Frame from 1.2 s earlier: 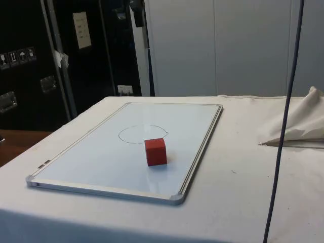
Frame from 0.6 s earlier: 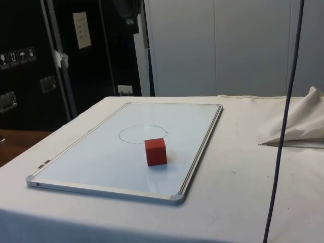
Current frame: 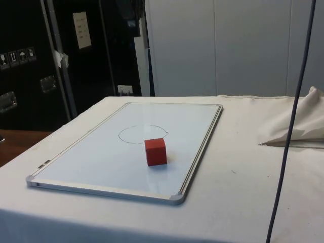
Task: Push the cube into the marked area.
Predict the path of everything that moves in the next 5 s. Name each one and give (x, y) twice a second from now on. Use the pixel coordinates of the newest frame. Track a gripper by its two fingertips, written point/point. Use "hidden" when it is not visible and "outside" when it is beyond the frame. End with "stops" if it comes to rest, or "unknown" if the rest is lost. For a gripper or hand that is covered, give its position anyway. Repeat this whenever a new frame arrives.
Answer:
black robot gripper: (134, 36)/(136, 35) (138, 50)/(140, 49) (139, 67)/(141, 66) (146, 95)/(147, 94) (152, 123)/(153, 121) (151, 145)/(152, 143) (150, 161)/(151, 159) (152, 158)/(153, 156) (158, 156)/(159, 154) (160, 153)/(161, 151) (156, 153)/(156, 151)

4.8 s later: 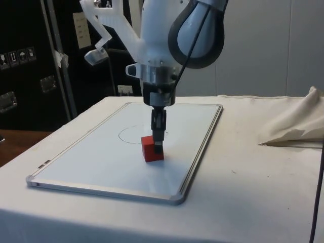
red cube: (152, 148) (151, 148) (152, 144) (155, 141) (158, 139) (159, 138) (157, 134) (153, 131) (148, 128) (146, 125) (146, 125)
black robot gripper: (158, 153)/(159, 151) (151, 153)/(152, 151) (152, 149)/(153, 147) (156, 146)/(157, 145) (160, 147)/(160, 145) (164, 149)/(165, 147) (166, 143)/(166, 142) (164, 139)/(164, 138) (154, 138)/(154, 136) (144, 129)/(145, 128) (142, 123)/(143, 122)

